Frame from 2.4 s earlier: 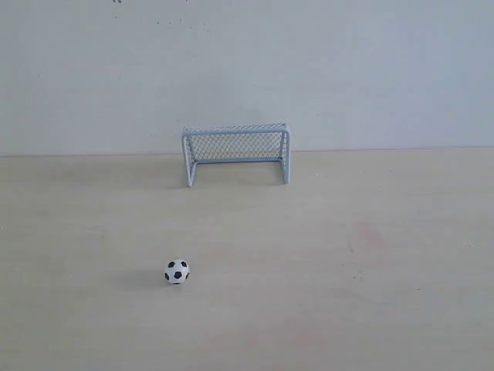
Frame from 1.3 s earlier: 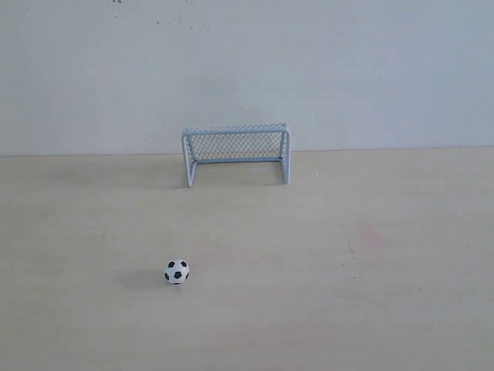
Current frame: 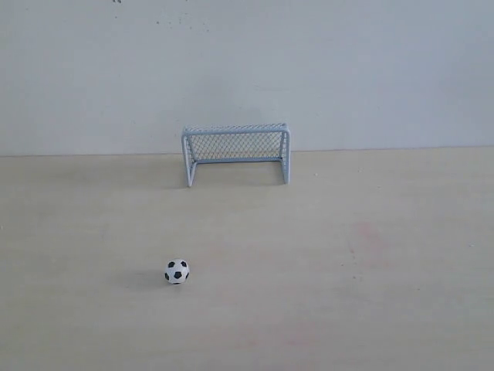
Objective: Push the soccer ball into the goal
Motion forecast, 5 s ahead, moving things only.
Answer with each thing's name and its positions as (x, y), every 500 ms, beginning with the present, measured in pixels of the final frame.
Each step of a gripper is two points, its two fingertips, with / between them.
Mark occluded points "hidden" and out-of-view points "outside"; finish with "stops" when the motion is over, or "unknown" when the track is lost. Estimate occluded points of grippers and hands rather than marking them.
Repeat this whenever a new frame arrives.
small black and white soccer ball: (177, 271) (177, 271) (177, 271) (177, 271) (177, 271) (177, 271) (225, 227) (274, 188) (271, 229) (262, 276) hidden
robot's left gripper: outside (53, 243)/(51, 247) (130, 286)/(128, 289) (149, 290)/(147, 293) (160, 299)/(158, 301) (161, 300)/(159, 303) (176, 69)/(177, 73) (136, 92)/(138, 95) (146, 238)/(148, 241) (95, 274)/(93, 282) outside

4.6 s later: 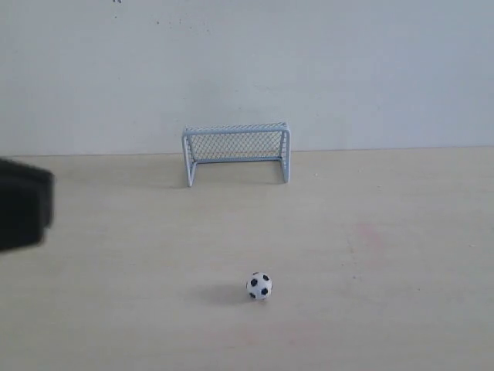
robot's left gripper: (38, 213)/(34, 223) outside outside outside outside outside outside stops

